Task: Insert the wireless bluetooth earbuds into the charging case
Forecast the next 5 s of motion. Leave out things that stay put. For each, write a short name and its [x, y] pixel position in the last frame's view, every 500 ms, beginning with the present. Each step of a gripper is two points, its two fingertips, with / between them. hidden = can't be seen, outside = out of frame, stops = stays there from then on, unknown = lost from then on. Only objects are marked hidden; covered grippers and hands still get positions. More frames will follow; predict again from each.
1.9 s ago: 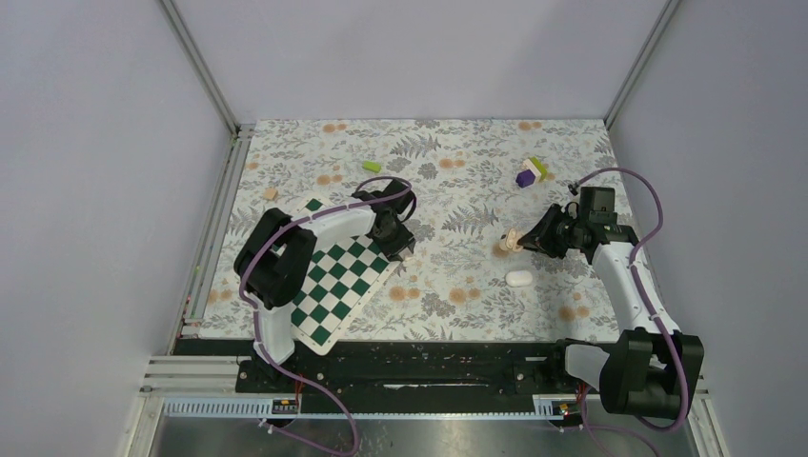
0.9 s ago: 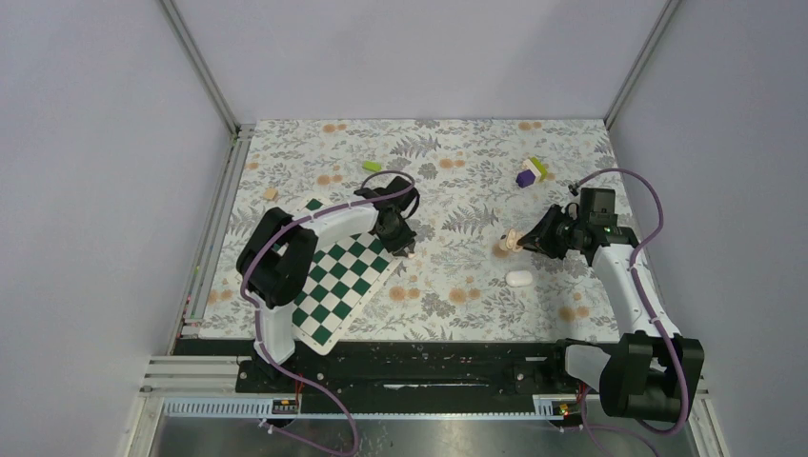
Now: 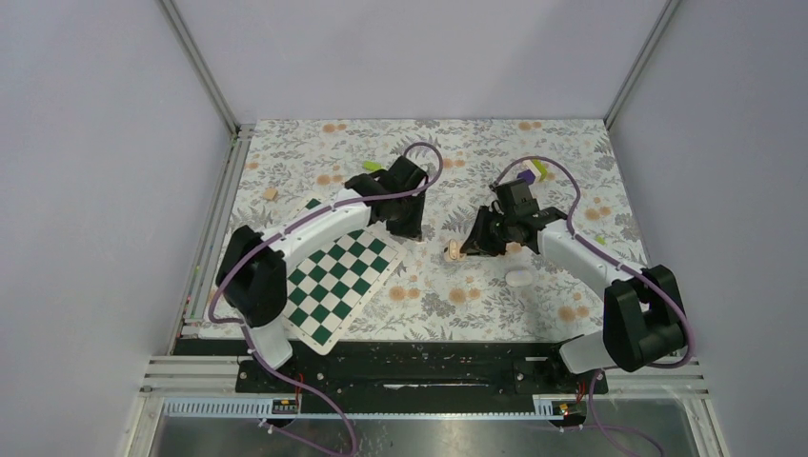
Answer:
beige charging case: [453, 252] [467, 259] [476, 263] [476, 262] [476, 261] [476, 261] [476, 261] [475, 263] [472, 263] [466, 259] [465, 253]
robot's left gripper: [416, 238]/[420, 238] [421, 247]/[424, 248] [420, 243]/[432, 248] [415, 243]/[430, 249] [416, 249]/[428, 256] [418, 249]/[427, 255] [417, 250]/[425, 255] [417, 252]/[421, 255] [422, 225]/[426, 227] [450, 217]/[454, 219] [460, 225]/[463, 228]
robot's right gripper: [462, 250]/[466, 251] [482, 261]/[486, 262] [484, 262]/[489, 264] [484, 261]/[489, 262] [484, 261]/[489, 262] [484, 261]/[489, 262] [484, 261]/[489, 262] [483, 263]/[488, 264] [481, 263]/[486, 264] [473, 259]/[477, 260] [474, 254]/[479, 255]

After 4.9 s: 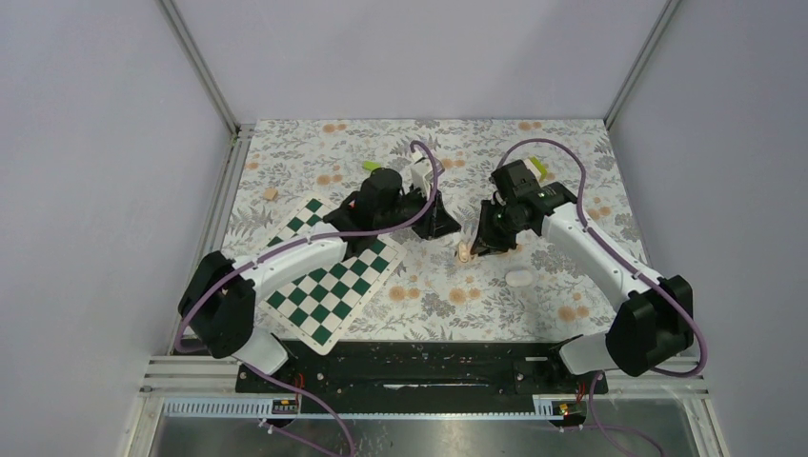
robot's left gripper: [457, 224]/[461, 226] [465, 240]/[467, 244] [471, 245]/[473, 249] [471, 251]/[473, 254] [470, 254]/[472, 257] [469, 255]/[471, 259] [469, 256]/[471, 260] [468, 256]/[470, 261] [466, 257]/[469, 263] [465, 258]/[468, 265] [462, 248]/[467, 257]

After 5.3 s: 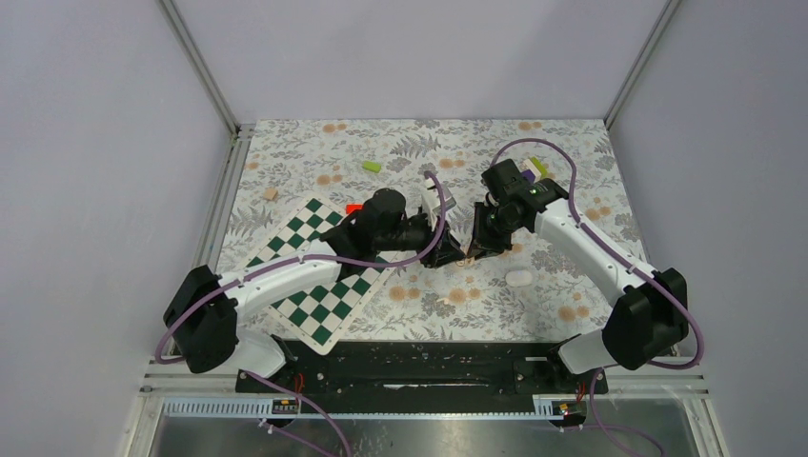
beige charging case: [466, 258] [477, 260] [496, 290] [496, 290] [496, 290] [497, 290] [499, 292] [499, 292] [489, 285] [475, 275] [470, 271]
robot's left gripper: [461, 247]/[466, 255] [440, 251]/[450, 260] [419, 277]/[446, 295] [430, 288]/[444, 313] [436, 289]/[446, 312] [443, 289]/[451, 306] [444, 293]/[449, 306] [445, 298]/[448, 304] [433, 287]/[436, 291] [450, 261]/[453, 265] [471, 267]/[474, 271]
robot's right gripper: [469, 255]/[474, 256] [485, 260]/[490, 261] [503, 290]/[509, 291] [503, 290]/[508, 291] [502, 287]/[507, 288] [504, 287]/[509, 288] [506, 290]/[511, 291] [506, 290]/[511, 291] [500, 284]/[505, 285] [483, 276]/[487, 277] [467, 269]/[471, 270]

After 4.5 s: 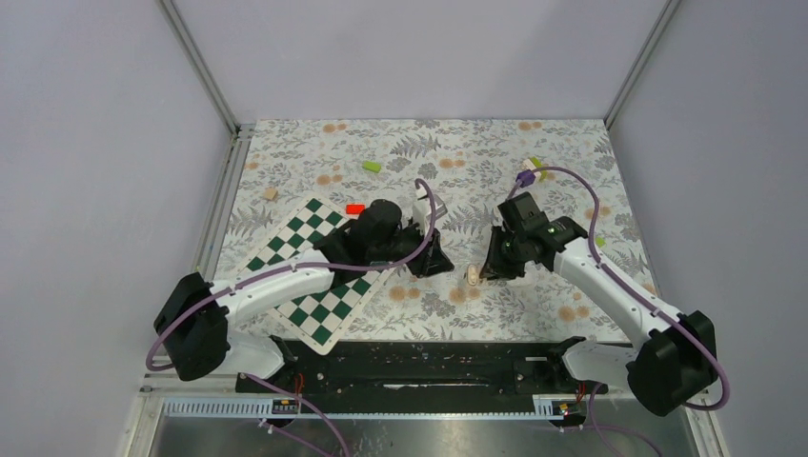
robot's left gripper: [451, 262]/[454, 266] [472, 267]/[474, 272] [472, 273]/[474, 278] [470, 271]/[472, 277] [468, 269]/[470, 274] [465, 261]/[467, 266] [461, 260]/[464, 265] [462, 264]/[464, 270] stops
robot's right gripper: [481, 275]/[486, 276] [467, 269]/[471, 270] stops

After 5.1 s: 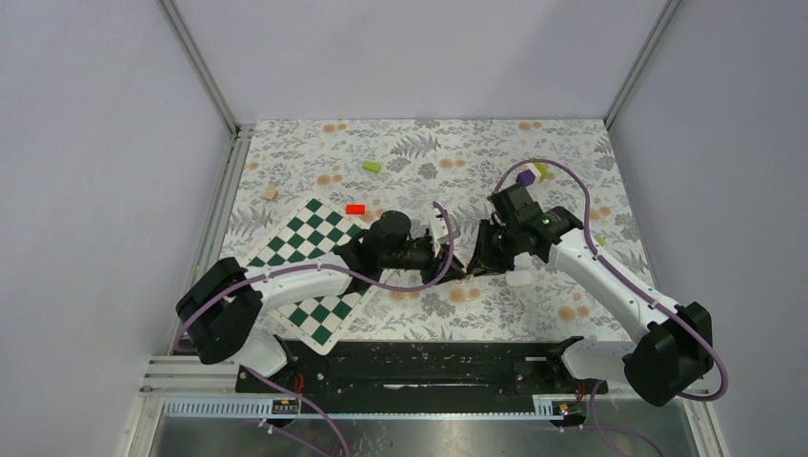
beige earbud: hidden hidden hidden hidden hidden [461, 267] [460, 268] [460, 277] [463, 290] [467, 286] [469, 266]
robot's left gripper: [464, 270]/[466, 275] [464, 273]/[466, 279] [465, 274]/[466, 280] [466, 274]/[467, 280] [465, 271]/[467, 277] [461, 265]/[462, 271] [460, 262]/[462, 268] [462, 275]/[462, 281] [466, 290]/[464, 296] [468, 286]/[468, 292] [470, 262]/[472, 268]

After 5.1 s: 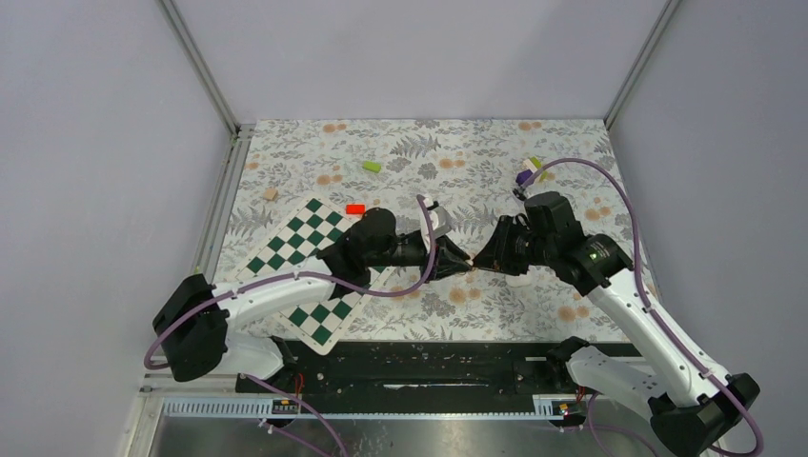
robot's left gripper: [470, 259]/[471, 266] [463, 253]/[465, 259] [464, 252]/[467, 258] [465, 246]/[468, 251] [462, 232]/[465, 237] [461, 227]/[465, 231] [466, 240]/[470, 244] [468, 248]/[472, 251] [463, 254]/[466, 257] stops

